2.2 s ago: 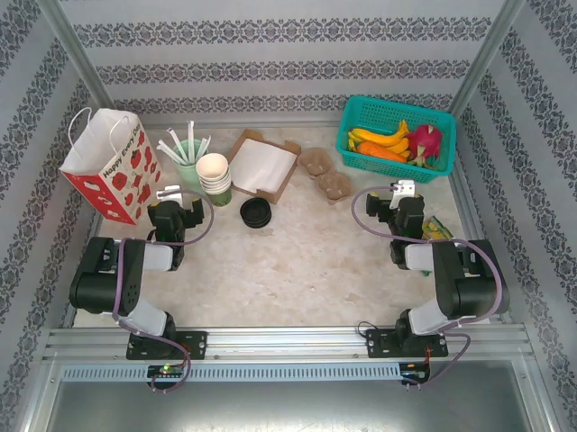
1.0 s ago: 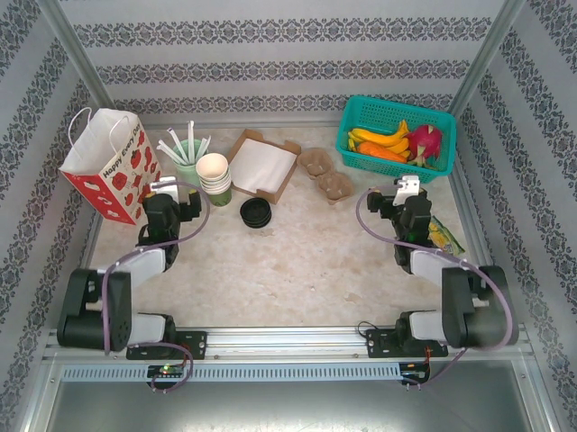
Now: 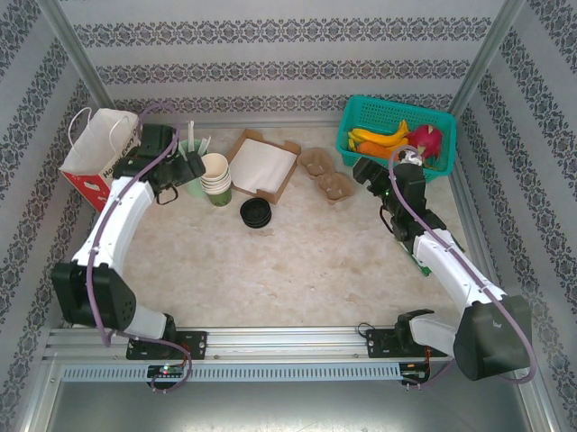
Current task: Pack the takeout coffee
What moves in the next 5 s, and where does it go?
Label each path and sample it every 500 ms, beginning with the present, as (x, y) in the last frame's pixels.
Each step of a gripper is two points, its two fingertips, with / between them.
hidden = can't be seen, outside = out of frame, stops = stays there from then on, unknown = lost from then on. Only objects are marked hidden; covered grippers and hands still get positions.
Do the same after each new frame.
green paper cup: (214, 173) (214, 173) (214, 173) (214, 173) (214, 173) (216, 169) (215, 163) (223, 163) (255, 201) (278, 228) (291, 243)
robot's left gripper: (166, 181)/(197, 168) (182, 176)/(205, 171) (191, 172)/(204, 169) (195, 169)/(203, 168) (198, 170)/(200, 170) (203, 168)/(203, 168) (196, 162)/(196, 162) (199, 151)/(200, 151) (245, 196)/(245, 196) (270, 220)/(270, 221) (284, 234)/(285, 235)
robot's right gripper: (362, 162)/(387, 177) (364, 164)/(389, 179) (361, 166)/(387, 178) (360, 167)/(386, 178) (359, 167)/(386, 178) (360, 166)/(387, 177) (356, 167)/(382, 177) (320, 169)/(346, 173) (320, 175)/(345, 186) (319, 188)/(342, 204) (318, 189)/(341, 205)

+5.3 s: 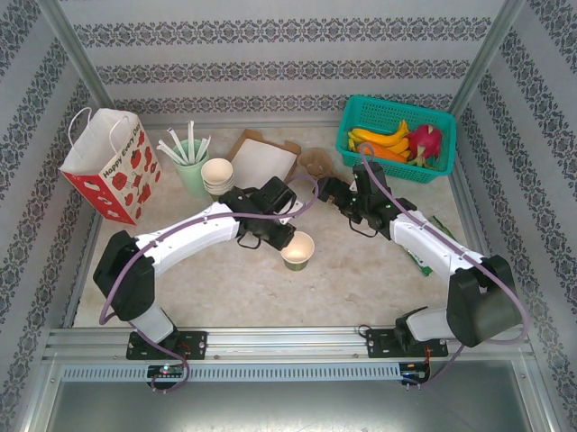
black cup lid: hidden hidden (255, 212) (255, 212) (255, 212) (255, 212) (255, 210) (257, 205) (258, 200) (258, 198) (256, 196)
robot's left gripper: (285, 238)/(287, 239) (282, 243)/(286, 246) (253, 213)/(279, 222) (197, 224)/(226, 207) (192, 226)/(221, 207) (192, 227)/(220, 209) (194, 227)/(222, 208) (194, 227)/(222, 209) (199, 224)/(228, 207) (222, 212)/(247, 199) (240, 197)/(256, 194)
robot's right gripper: (317, 190)/(340, 206) (309, 196)/(331, 210) (282, 199)/(303, 204) (264, 204)/(280, 204) (264, 207)/(275, 205) (265, 205)/(272, 204) (264, 205)/(273, 202) (265, 206)/(272, 204) (270, 200)/(273, 199) (272, 198)/(276, 197) (270, 189)/(273, 188)

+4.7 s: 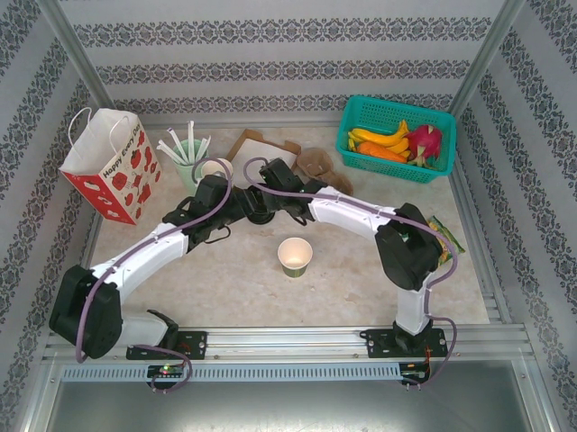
black cup lid: (257, 198) (256, 194) (254, 197) (254, 198) (254, 198) (254, 198) (261, 171) (269, 138) (280, 126) (294, 127) (295, 125)
robot's left gripper: (232, 209)/(251, 200) (240, 184)/(254, 184) (244, 186)/(252, 189) (244, 189)/(251, 192) (243, 192)/(251, 196) (247, 196)/(247, 196) (247, 166)/(248, 166) (266, 133)/(266, 133) (276, 120)/(276, 120) (289, 126)/(289, 127) (289, 126)/(289, 126)
robot's right gripper: (272, 195)/(276, 194) (269, 190)/(271, 188) (264, 192)/(267, 190) (262, 197)/(265, 195) (262, 198)/(265, 196) (260, 198)/(267, 193) (290, 147)/(313, 157) (298, 121)/(300, 148) (299, 103)/(290, 134) (301, 103)/(290, 130) (303, 104)/(294, 121)

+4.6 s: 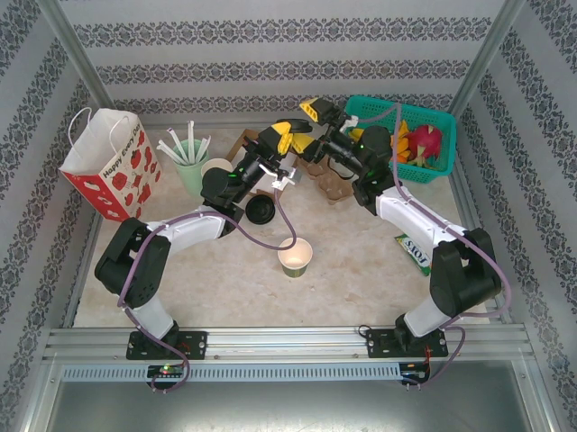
black cup lid: (294, 126) (295, 124) (292, 122) (302, 119) (312, 116) (310, 115) (300, 114) (292, 113) (292, 114) (291, 114) (291, 121)
robot's left gripper: (289, 126)/(289, 127) (289, 126)/(289, 127) (290, 128)/(290, 128) (276, 116)/(288, 131) (229, 124)/(264, 134) (276, 146)/(283, 133) (285, 137)/(286, 124) (286, 134)/(285, 123) (286, 130)/(286, 120) (286, 131)/(286, 124) (287, 131)/(287, 130)
robot's right gripper: (302, 105)/(291, 131) (303, 107)/(295, 121) (302, 109)/(299, 115) (311, 98)/(308, 103) (320, 106)/(321, 108) (299, 117)/(301, 115) (299, 111)/(302, 110) (291, 114)/(294, 111) (289, 117)/(293, 114) (287, 118)/(291, 116) (287, 122)/(290, 119)

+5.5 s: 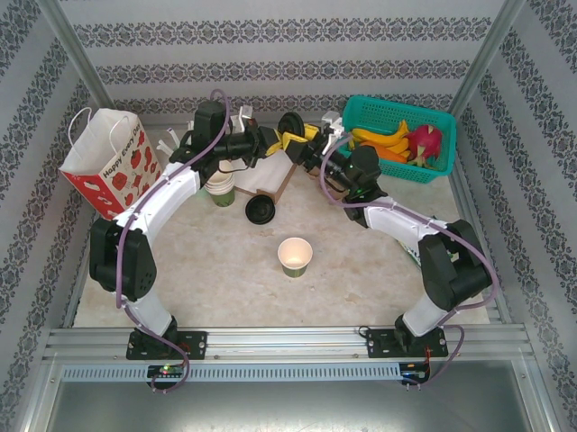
black cup lid: (290, 129) (281, 163) (286, 200) (290, 224) (293, 245) (293, 250) (294, 251) (296, 253) stops
robot's left gripper: (284, 141)/(284, 141) (269, 167)/(269, 166) (274, 202)/(274, 202) (277, 229)/(278, 229) (282, 248)/(282, 248) (281, 246)/(281, 246) (282, 251)/(282, 251) (285, 252)/(285, 252) stops
robot's right gripper: (285, 135)/(294, 128) (320, 152)/(343, 156) (334, 205)/(363, 204) (327, 231)/(349, 241) (312, 239)/(327, 250) (304, 247)/(319, 255) (298, 249)/(313, 255) (294, 248)/(310, 254) (306, 246)/(318, 253) (315, 255)/(323, 259) (314, 254)/(318, 256)

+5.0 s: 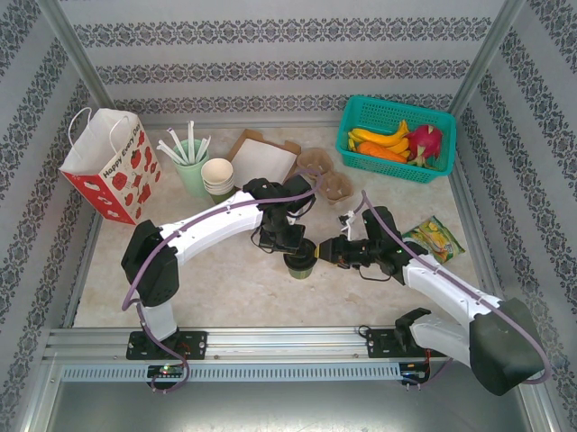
green paper cup: (301, 260) (294, 254) (289, 250) (288, 248) (290, 245) (290, 244) (289, 244) (289, 243) (288, 241) stops
black cup lid: (300, 254) (293, 248) (289, 243) (288, 241) (290, 239) (290, 238) (290, 238) (290, 237) stops
robot's left gripper: (289, 252)/(289, 252) (284, 248)/(284, 248) (277, 241)/(278, 241) (277, 244)/(277, 244) (279, 235)/(279, 235) (279, 235)/(279, 235) (279, 235)/(279, 235) (279, 235)/(279, 235) (277, 236)/(277, 236) (280, 228)/(280, 228) (282, 227)/(282, 227)
robot's right gripper: (314, 255)/(318, 257) (309, 250)/(312, 251) (303, 243)/(307, 244) (301, 242)/(306, 244) (301, 227)/(310, 231) (297, 244)/(309, 245) (293, 249)/(305, 248) (293, 251)/(305, 249) (291, 250)/(302, 248) (303, 225)/(314, 228) (304, 214)/(312, 220)

